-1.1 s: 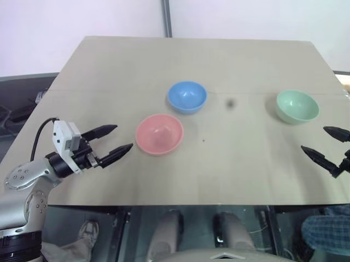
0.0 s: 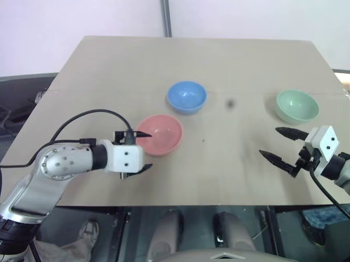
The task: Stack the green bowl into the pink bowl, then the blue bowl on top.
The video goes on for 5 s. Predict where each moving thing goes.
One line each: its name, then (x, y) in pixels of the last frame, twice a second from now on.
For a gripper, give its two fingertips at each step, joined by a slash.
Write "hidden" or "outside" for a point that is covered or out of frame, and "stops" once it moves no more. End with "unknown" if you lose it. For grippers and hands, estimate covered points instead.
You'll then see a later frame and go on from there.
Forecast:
pink bowl: (159, 134) (173, 135) (190, 136) (200, 136) (197, 136) (194, 135) (191, 136) (195, 136) (192, 136) stops
green bowl: (297, 107) (297, 107) (297, 107) (295, 106) (292, 105) (289, 103) (286, 102) (293, 104) (269, 101) (243, 100) (217, 104)
left gripper: (153, 136)/(153, 164) (168, 140)/(163, 164) (188, 145)/(179, 167) (191, 141)/(183, 167) (148, 136)/(154, 159) (114, 133)/(132, 153) (116, 132)/(135, 151) (125, 128)/(142, 147) (128, 127)/(142, 148) (129, 126)/(140, 149) (129, 125)/(138, 149)
right gripper: (275, 129)/(259, 150) (277, 130)/(260, 151) (278, 132)/(260, 152) (267, 126)/(249, 146) (213, 109)/(198, 128) (171, 96)/(160, 112) (183, 94)/(178, 104) (217, 81)/(207, 94) (248, 100)/(236, 110) (231, 108)/(221, 116) (214, 113)/(206, 122)

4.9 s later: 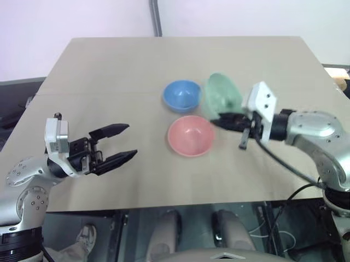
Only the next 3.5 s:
green bowl: (223, 99) (197, 126) (190, 134) stops
blue bowl: (182, 96) (181, 96) (180, 96) (180, 89) (179, 70) (195, 85) (185, 134) (191, 133)
left gripper: (130, 126)/(138, 151) (129, 121)/(138, 144) (123, 125)/(135, 147) (119, 128)/(133, 150) (119, 128)/(134, 149) (124, 126)/(138, 146) (131, 119)/(144, 139) (136, 119)/(149, 139)
right gripper: (218, 114)/(209, 121) (199, 107)/(193, 125) (179, 90)/(169, 103) (166, 83)/(156, 92) (165, 76)/(158, 83) (188, 97)/(183, 104) (182, 131)/(177, 147) (211, 102)/(198, 128)

